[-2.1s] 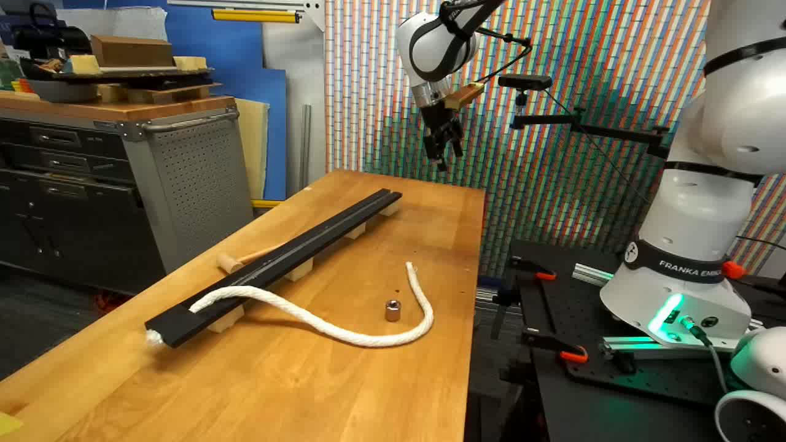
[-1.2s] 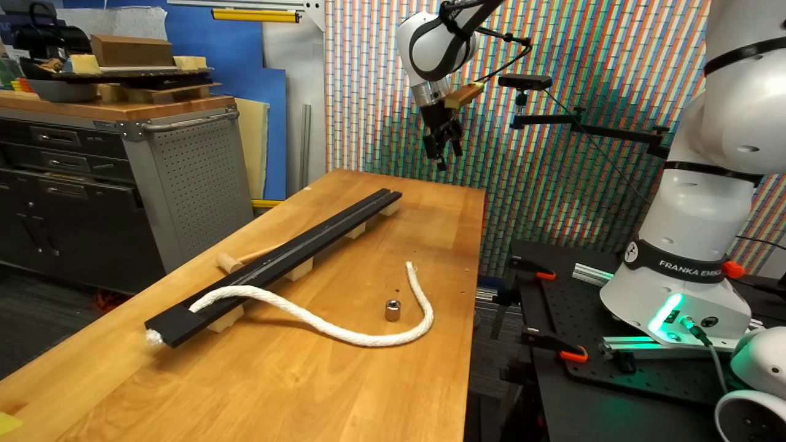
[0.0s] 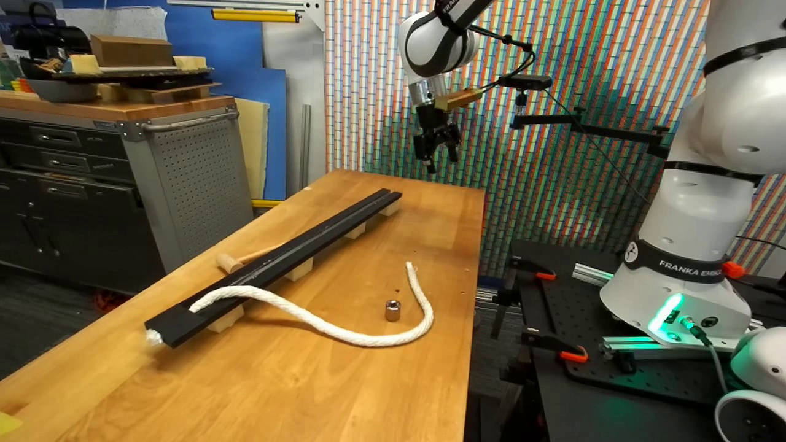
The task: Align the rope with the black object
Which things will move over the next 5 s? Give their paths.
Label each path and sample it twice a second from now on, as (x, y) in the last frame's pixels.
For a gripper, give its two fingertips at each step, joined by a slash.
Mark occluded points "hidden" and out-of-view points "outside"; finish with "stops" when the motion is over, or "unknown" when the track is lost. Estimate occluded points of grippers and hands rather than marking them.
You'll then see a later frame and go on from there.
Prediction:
gripper: (454, 163)/(433, 174) (446, 172)/(419, 180) (443, 198)/(413, 207) (444, 219)/(413, 231) (440, 237)/(405, 246) (438, 256)/(400, 263) (431, 275)/(399, 281) (412, 279)/(402, 280) (408, 279)/(404, 279) (411, 269)/(406, 270) (400, 236)/(396, 237)

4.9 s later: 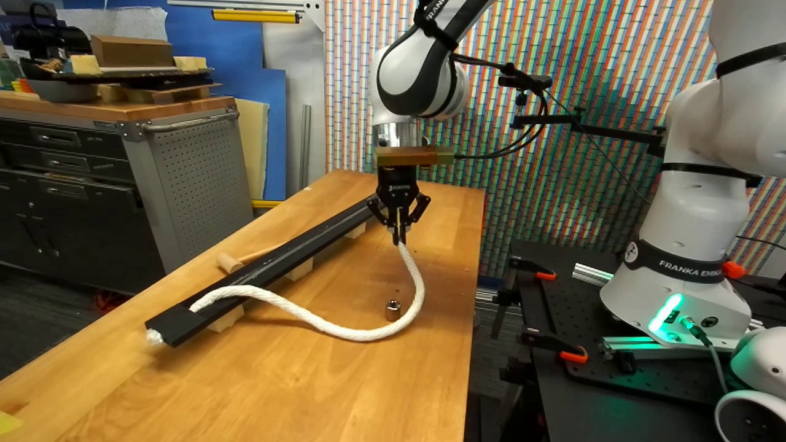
white rope: (327, 316) (323, 299) (319, 289) (311, 279) (300, 266) (287, 254) stops
small metal socket: (393, 311) (385, 299) (377, 288) stops
gripper: (402, 246)/(397, 246) (394, 212)/(389, 212) (383, 189)/(378, 188) (372, 178)/(367, 177) (368, 170)/(365, 169) (372, 167)/(368, 166) (376, 188)/(373, 187) (383, 196)/(380, 195) stops

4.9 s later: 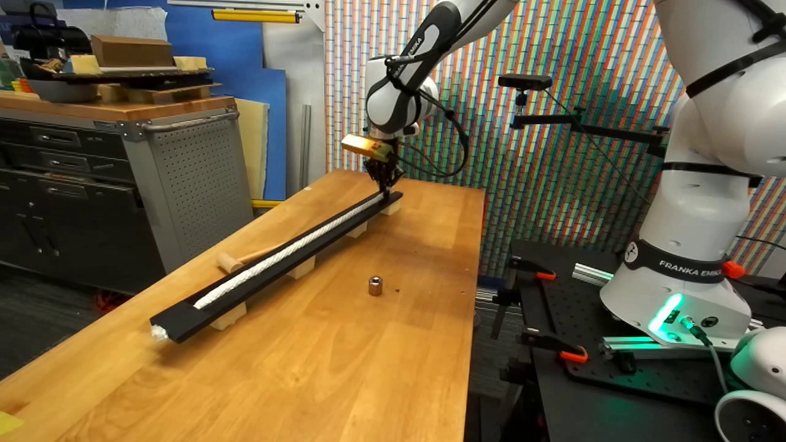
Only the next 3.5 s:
gripper: (386, 196)/(383, 195) (385, 196)/(383, 196) (388, 196)/(381, 195) (396, 192)/(375, 187) (391, 193)/(361, 191) stops

